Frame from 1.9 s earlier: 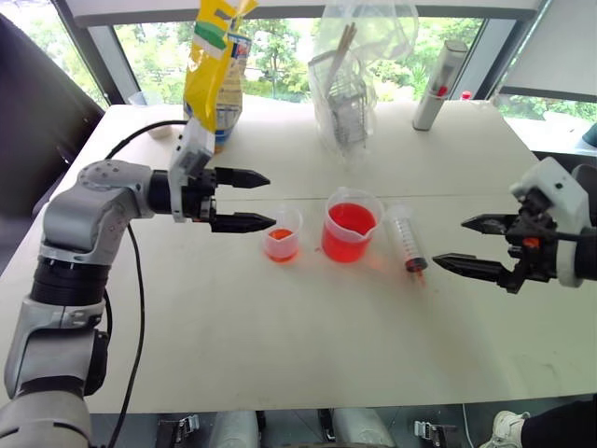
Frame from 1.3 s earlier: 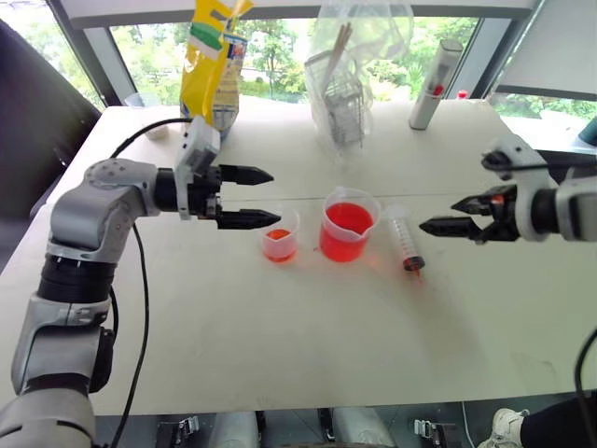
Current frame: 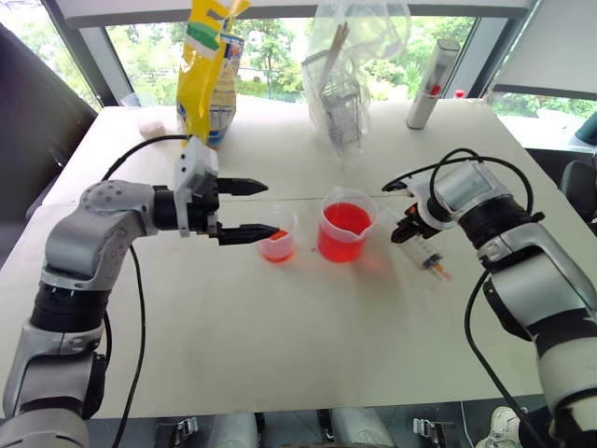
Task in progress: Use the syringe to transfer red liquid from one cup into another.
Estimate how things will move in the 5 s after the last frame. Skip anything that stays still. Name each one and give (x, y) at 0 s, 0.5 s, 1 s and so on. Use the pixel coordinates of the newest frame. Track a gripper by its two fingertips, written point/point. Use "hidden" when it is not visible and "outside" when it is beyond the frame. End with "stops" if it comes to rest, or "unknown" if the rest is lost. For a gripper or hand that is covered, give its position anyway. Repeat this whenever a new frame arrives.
clear plastic syringe: (410, 240) (433, 181) (370, 121) (358, 171) (354, 174) (353, 177) (353, 177) (353, 175) (353, 172) (351, 170) (341, 169)
left gripper: (269, 188)/(280, 230) (275, 142)/(287, 184) (309, 108)/(317, 152) (340, 98)/(348, 141) (348, 115)/(357, 138) (352, 124)/(363, 137) (354, 123)/(364, 135) (356, 120)/(366, 132) (357, 116)/(367, 128) (359, 84)/(368, 120) (306, 61)/(320, 91)
right gripper: (410, 226)/(391, 240) (434, 169)/(408, 182) (381, 110)/(346, 127) (369, 163)/(339, 174) (364, 167)/(334, 178) (362, 169)/(333, 180) (362, 171)/(333, 182) (362, 173)/(333, 183) (362, 173)/(334, 183) (360, 167)/(330, 179) (352, 169)/(322, 182)

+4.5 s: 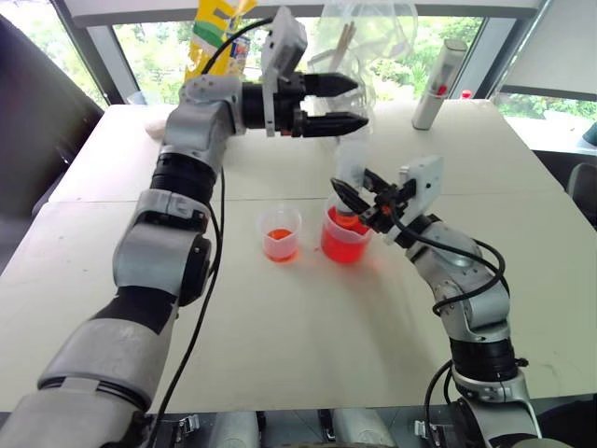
clear plastic syringe: (351, 170) (341, 169) (313, 93) (289, 145) (279, 168) (279, 171) (280, 174) (274, 175) (270, 179) (269, 182) (276, 163)
left gripper: (359, 84)/(368, 120) (306, 61)/(320, 91) (257, 123)/(270, 152) (249, 102)/(262, 131) (249, 82)/(261, 110) (255, 100)/(265, 121) (260, 118)/(270, 132) (259, 124)/(269, 136) (258, 132)/(267, 144) (258, 136)/(267, 147) (250, 139)/(259, 161)
right gripper: (360, 167)/(330, 179) (352, 169)/(322, 182) (326, 97)/(286, 117) (300, 144)/(268, 161) (289, 165)/(261, 181) (290, 168)/(262, 185) (290, 171)/(262, 188) (284, 171)/(257, 187) (279, 171)/(251, 186) (277, 172)/(249, 188) (285, 152)/(257, 170)

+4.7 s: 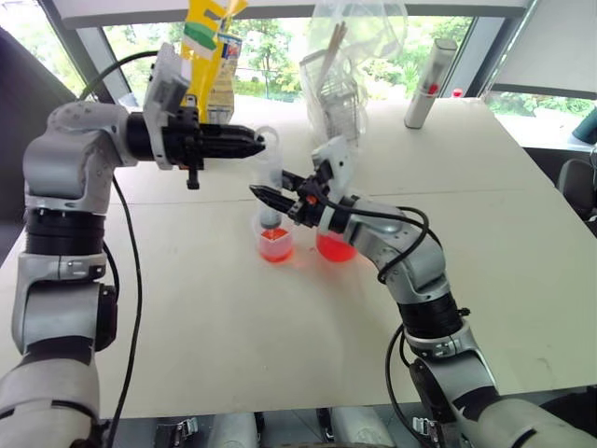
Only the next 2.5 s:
clear plastic syringe: (269, 181) (282, 152) (318, 138) (420, 190) (416, 235) (409, 238)
left gripper: (257, 133)/(266, 147) (245, 143)/(254, 170) (239, 155)/(247, 193) (250, 172)/(256, 212) (252, 180)/(259, 220) (252, 196)/(258, 234)
right gripper: (277, 171)/(249, 187) (291, 140)/(262, 159) (326, 125)/(297, 144) (422, 173)/(398, 186) (423, 212)/(400, 226) (439, 195)/(405, 215)

